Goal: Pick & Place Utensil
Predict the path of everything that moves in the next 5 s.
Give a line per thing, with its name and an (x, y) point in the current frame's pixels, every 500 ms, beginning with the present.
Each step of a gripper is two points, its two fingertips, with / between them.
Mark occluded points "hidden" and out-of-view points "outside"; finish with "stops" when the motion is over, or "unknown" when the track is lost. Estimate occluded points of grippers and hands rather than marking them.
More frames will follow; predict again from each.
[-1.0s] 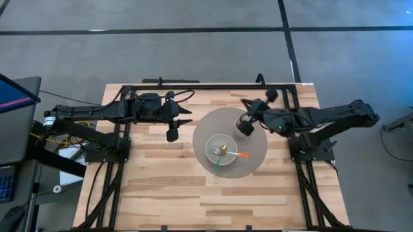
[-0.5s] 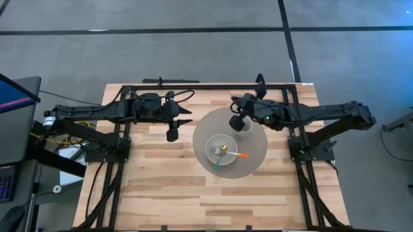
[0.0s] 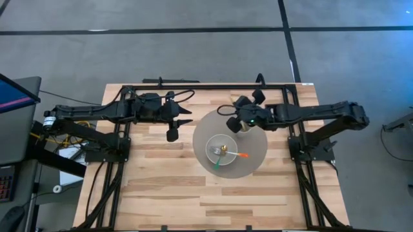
gold utensil with yellow handle: (238, 114) hidden hidden hidden hidden hidden (232, 122) stops
robot's left gripper: (192, 113)/(192, 120) (192, 113)/(192, 120) (192, 113)/(192, 120) (192, 113)/(192, 120) (188, 111)/(189, 118) (158, 114)/(159, 121) (148, 125)/(147, 131) (153, 126)/(152, 133) (157, 128)/(157, 135) (157, 127)/(157, 134) (159, 126)/(160, 132)
robot's right gripper: (233, 103)/(233, 103) (231, 109)/(231, 109) (232, 109)/(232, 109) (231, 112)/(233, 108) (237, 110)/(239, 105) (249, 114)/(252, 108) (259, 117)/(261, 113) (268, 116)/(270, 112) (268, 125)/(269, 120) (262, 129)/(263, 124) (259, 124)/(260, 120)

